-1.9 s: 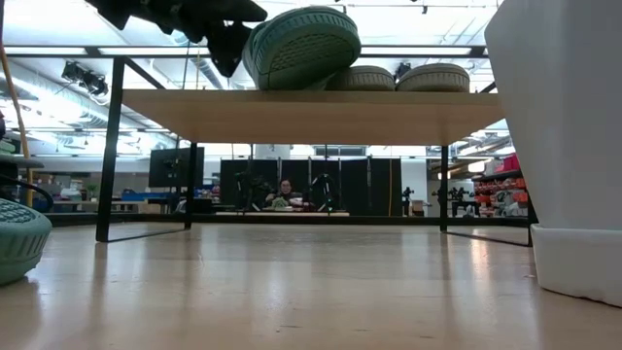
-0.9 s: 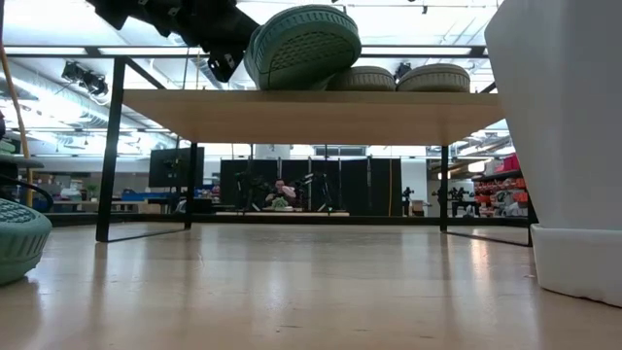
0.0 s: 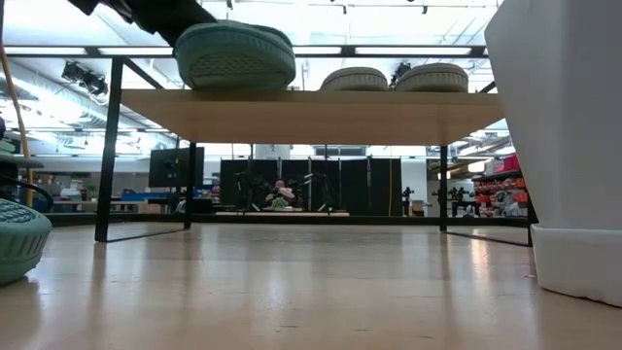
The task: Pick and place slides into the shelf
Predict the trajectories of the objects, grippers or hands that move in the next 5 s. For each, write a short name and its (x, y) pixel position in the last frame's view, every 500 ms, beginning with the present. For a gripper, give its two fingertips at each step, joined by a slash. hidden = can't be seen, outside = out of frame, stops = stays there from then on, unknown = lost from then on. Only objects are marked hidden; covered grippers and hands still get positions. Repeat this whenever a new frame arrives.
green slide sandal: (235, 57) (240, 51) (251, 50) (260, 54) (268, 57) (270, 56) stops
robot's left gripper: (216, 29)/(215, 28) outside (240, 17)/(239, 16) (246, 17)/(245, 16) (254, 29)/(253, 28) (257, 35)/(257, 34) (266, 49)/(259, 36) (282, 31)/(270, 7) (228, 2)/outside (134, 18)/outside outside

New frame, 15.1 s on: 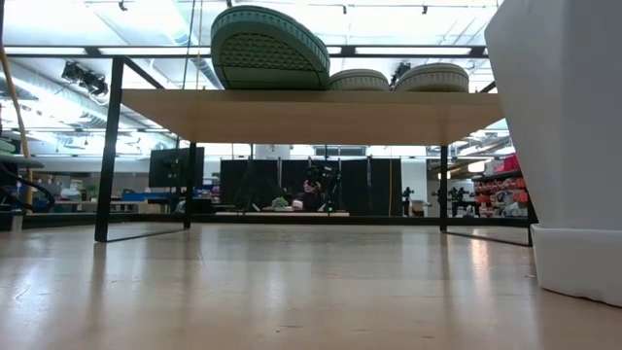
green slide sandal: hidden hidden hidden hidden hidden hidden hidden hidden (210, 0) (197, 16) (191, 34)
robot's right gripper: outside outside outside outside outside outside outside outside outside outside/(228, 2) (226, 16)/(226, 26)

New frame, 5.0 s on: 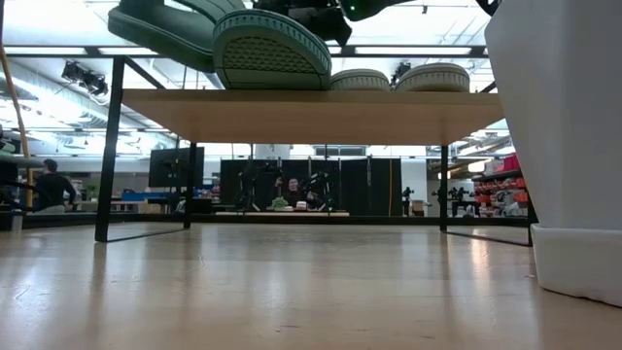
green slide sandal: (271, 52) (282, 49) stops
green slide sandal: (191, 34) (194, 33) (185, 37) (181, 37) (179, 38) (179, 39) (180, 40) (181, 41) (181, 42) (178, 41) (172, 40)
robot's left gripper: outside outside outside outside (152, 0)/outside (165, 19)/(156, 1) (177, 26)/(168, 12) (179, 17)/(168, 2) (191, 51)/(181, 38) (191, 59)/(186, 51) (190, 63)/(186, 58)
robot's right gripper: (226, 16)/(226, 26) (231, 28)/(232, 37) (229, 54)/(230, 62) (229, 62)/(230, 70) (230, 68)/(231, 76) (233, 74)/(235, 82) (235, 78)/(237, 85) (236, 81)/(238, 87) (236, 81)/(238, 88) (235, 78)/(238, 89) (234, 64)/(239, 84)

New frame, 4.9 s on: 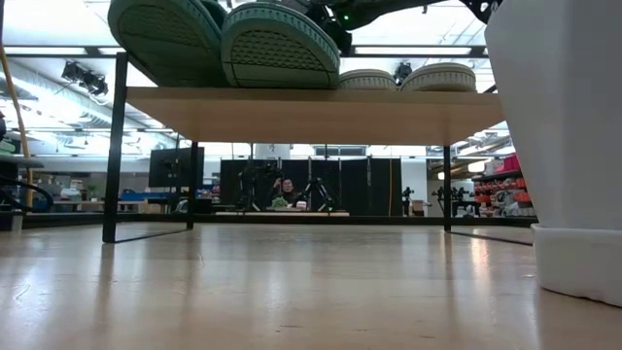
green slide sandal: (280, 49) (280, 49) (279, 49) (278, 49) (281, 49) (283, 49) (284, 49) (285, 49) (295, 49) (304, 52) (305, 54)
green slide sandal: (172, 40) (172, 40) (172, 36) (172, 34) (176, 32) (176, 34) (176, 32) (177, 31) (187, 38) (196, 45) (200, 47)
wooden shelf with black metal frame: (320, 130) (320, 130) (320, 130) (320, 130) (321, 130) (322, 130) (322, 130) (322, 130) (329, 131) (335, 132) (338, 133)
beige slide sandal: (363, 82) (363, 82) (363, 82) (363, 82) (366, 82) (366, 82) (366, 82) (366, 82) (375, 83) (381, 84) (382, 86)
beige slide sandal: (438, 80) (438, 80) (438, 80) (438, 80) (441, 80) (441, 80) (441, 80) (441, 80) (448, 81) (453, 83) (454, 84)
robot's left gripper: (190, 63)/(186, 57) (191, 64)/(189, 61) (192, 64)/(191, 63) (199, 81)/(198, 80) (204, 88)/(204, 88) (218, 64)/(217, 60) (215, 37)/(215, 35) outside (155, 25)/(154, 23) (173, 34)/(172, 32) (182, 44)/(181, 43)
robot's right gripper: (234, 65)/(239, 84) (237, 80)/(245, 98) (249, 64)/(257, 81) (256, 36)/(264, 54) (248, 25)/(256, 45) (250, 6)/(257, 27) outside/(264, 14) outside/(264, 15) outside/(263, 14) outside outside

